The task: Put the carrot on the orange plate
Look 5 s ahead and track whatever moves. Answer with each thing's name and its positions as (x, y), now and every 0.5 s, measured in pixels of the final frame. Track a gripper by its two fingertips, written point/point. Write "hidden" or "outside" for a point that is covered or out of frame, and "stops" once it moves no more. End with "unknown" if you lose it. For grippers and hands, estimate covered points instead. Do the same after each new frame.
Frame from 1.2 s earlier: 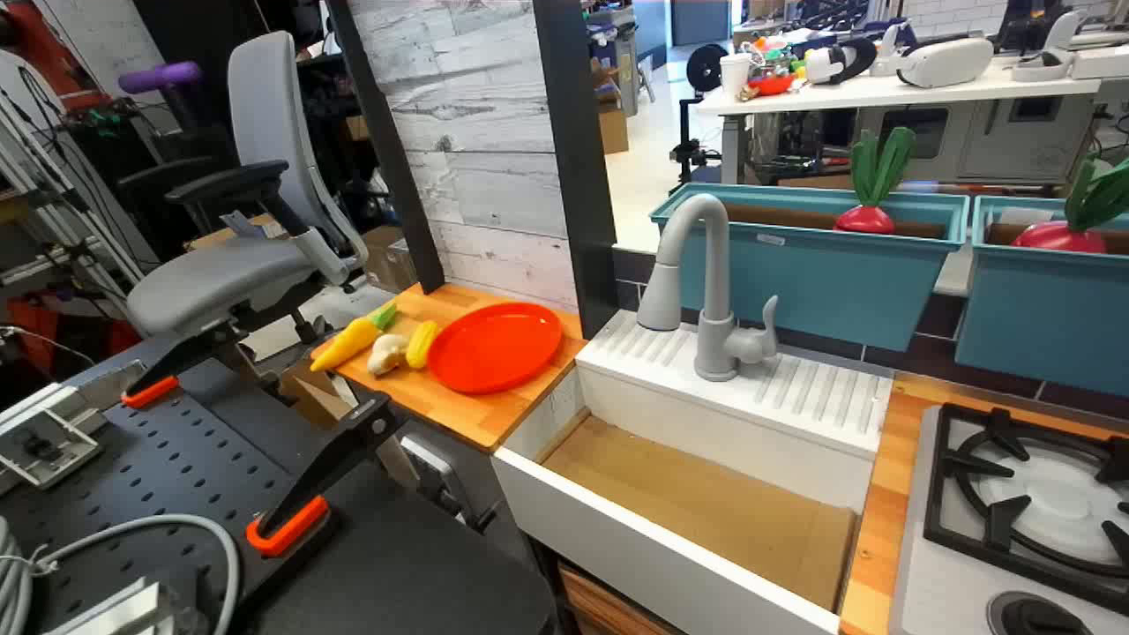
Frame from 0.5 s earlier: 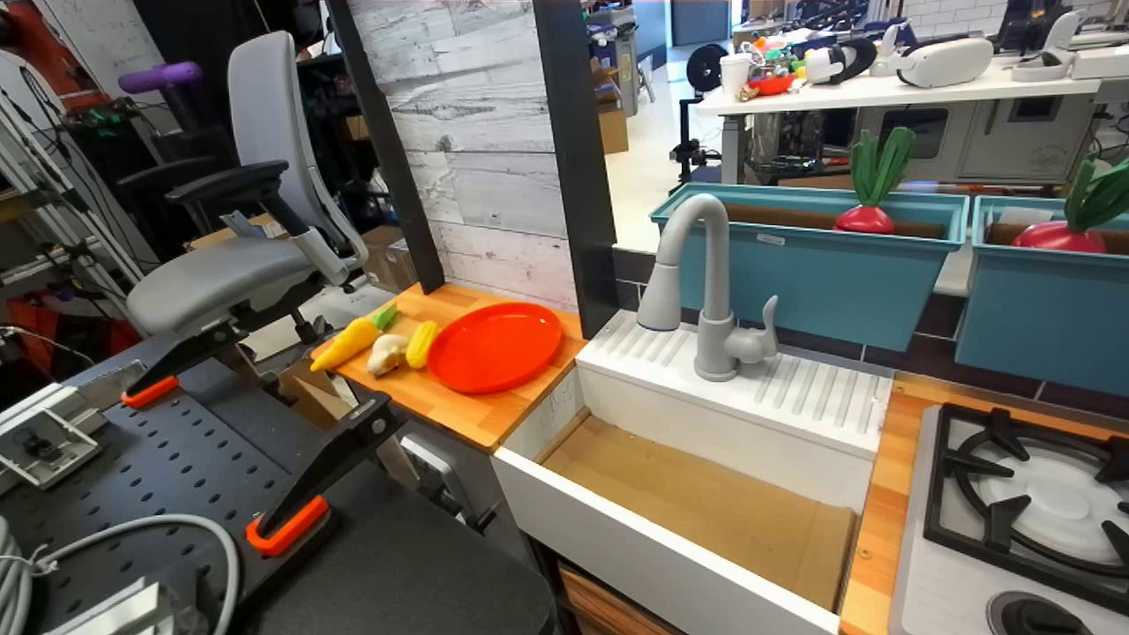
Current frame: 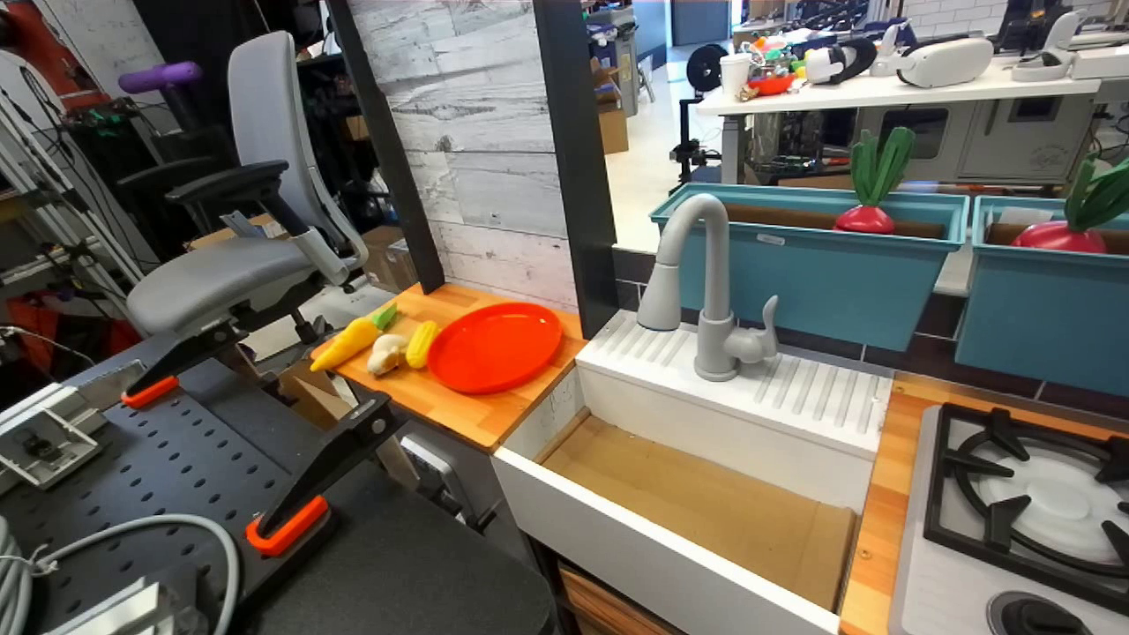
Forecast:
orange toy carrot with green top: (353, 339) (353, 339) (353, 339) (353, 339) (353, 339) (353, 339) (353, 339) (347, 335) (338, 312) (378, 265) (435, 272)
gripper: outside outside (243, 79)/(179, 86) (306, 219)/(248, 214) (345, 276)/(294, 265) (358, 313)/(312, 301) (366, 336)/(329, 325) (358, 341)/(345, 337) (334, 315)/(331, 314) (374, 267)/(371, 266) (431, 274)/(428, 272)

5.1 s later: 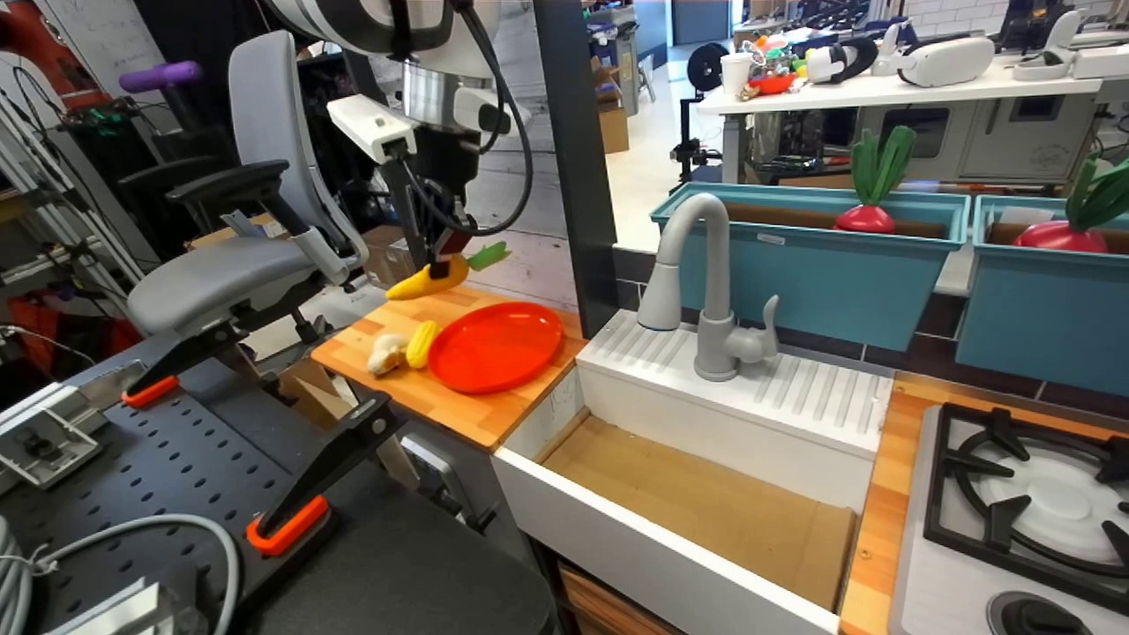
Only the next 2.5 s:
orange toy carrot with green top: (443, 273) (471, 299) (482, 311) (484, 318) stops
gripper: (437, 278)/(435, 276) (468, 306)/(467, 304) (475, 315)/(474, 312) (480, 324)/(469, 302) (478, 307)/(458, 275) (412, 279)/(378, 259)

